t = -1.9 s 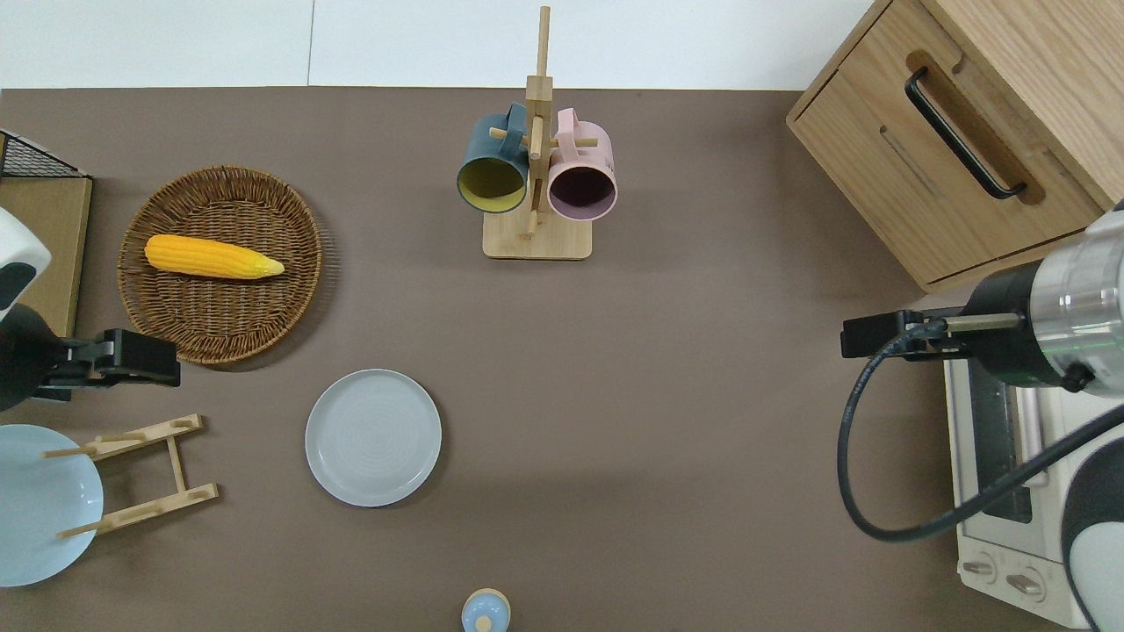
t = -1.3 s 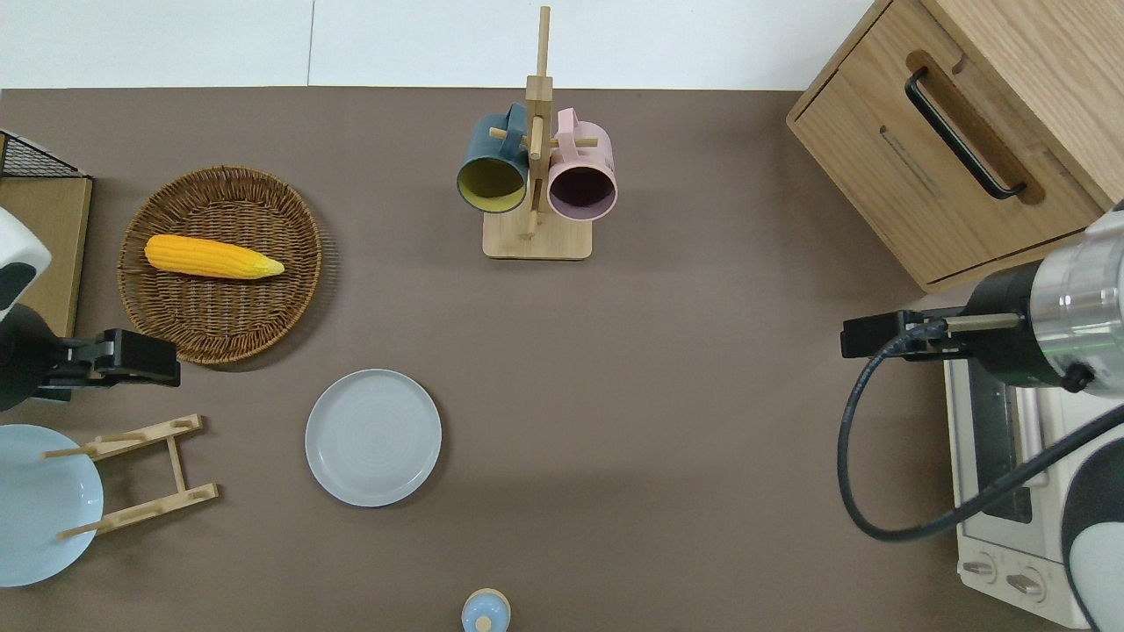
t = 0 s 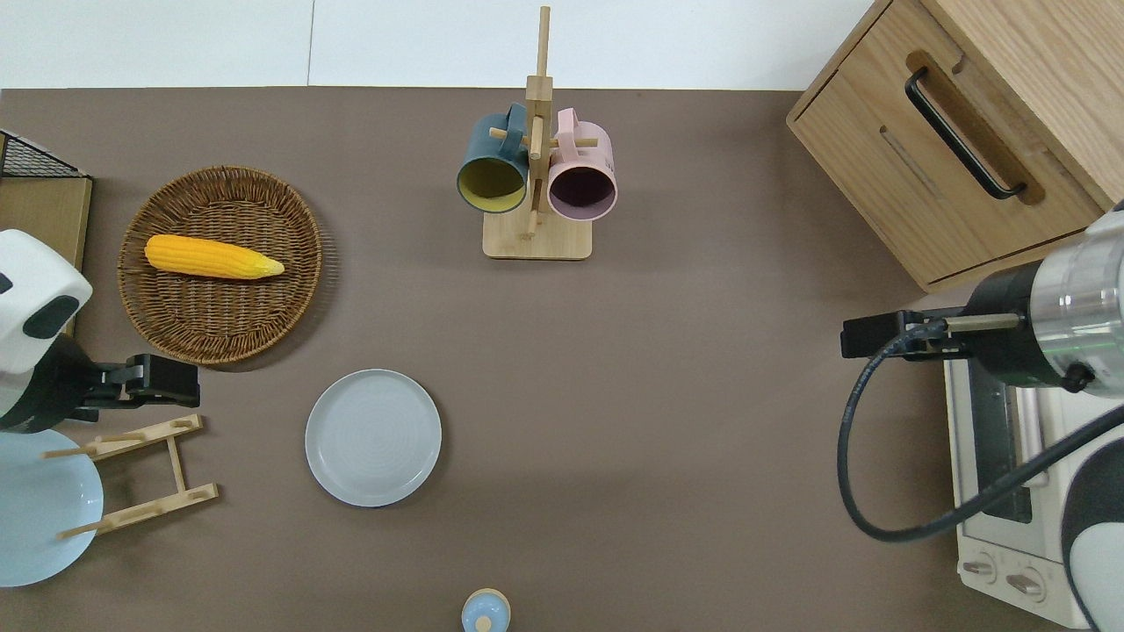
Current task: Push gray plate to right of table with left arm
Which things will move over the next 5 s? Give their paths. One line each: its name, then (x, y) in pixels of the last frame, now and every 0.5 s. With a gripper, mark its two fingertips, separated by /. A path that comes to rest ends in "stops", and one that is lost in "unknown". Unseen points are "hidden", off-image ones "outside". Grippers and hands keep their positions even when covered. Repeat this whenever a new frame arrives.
gray plate: (372, 437) (372, 437) (372, 437) (372, 437) (372, 437) (372, 437) (372, 437) (372, 437) (375, 441) (379, 444) (397, 444)
robot's left gripper: (196, 397)/(101, 412) (230, 401)/(144, 415) (257, 415)/(179, 428) (283, 428)/(211, 440) (305, 444)/(239, 456) (321, 455)/(259, 468) (334, 456)/(283, 468) (335, 459)/(298, 467) (322, 462)/(314, 464) (320, 460)/(317, 461) (338, 460)/(336, 460)

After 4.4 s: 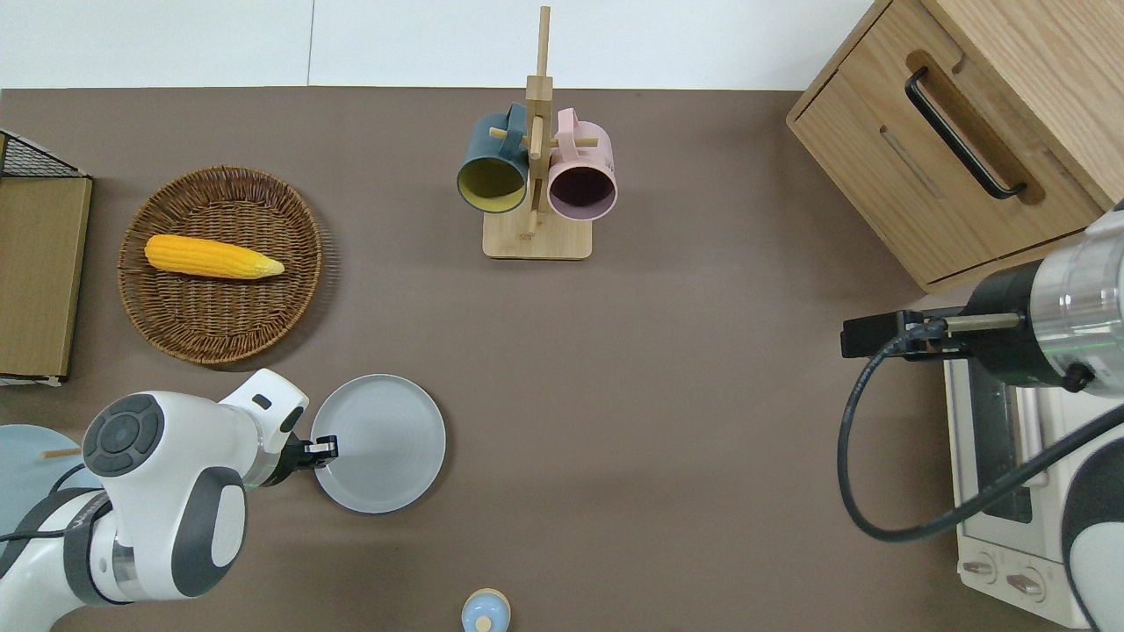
gray plate: (378, 444) (389, 444) (427, 442) (465, 442) (505, 441) (554, 443) (592, 444) (614, 445) (637, 447) (656, 443) (664, 434)
robot's left gripper: (320, 460)/(317, 461) (331, 460)/(329, 460) (370, 460)/(368, 461) (407, 461)/(406, 462) (448, 462)/(446, 463) (496, 467)/(494, 467) (537, 469)/(535, 470) (569, 472)/(567, 473) (583, 473)/(581, 474) (600, 469)/(598, 470) (615, 456)/(595, 465)

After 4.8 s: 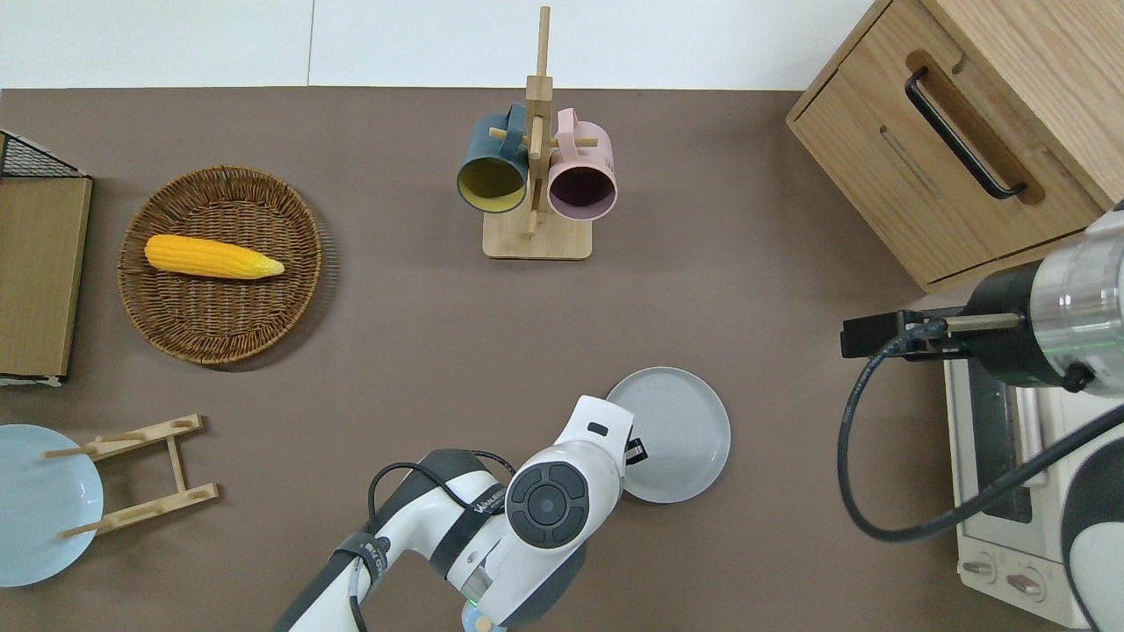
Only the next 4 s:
robot's left gripper: (608, 461)/(602, 463) (625, 453)/(579, 472) (614, 460)/(554, 480) (547, 432)/(482, 452) (445, 400)/(375, 418) (361, 385)/(288, 401) (265, 382)/(180, 399) (191, 390)/(90, 408) (158, 388)/(55, 410)

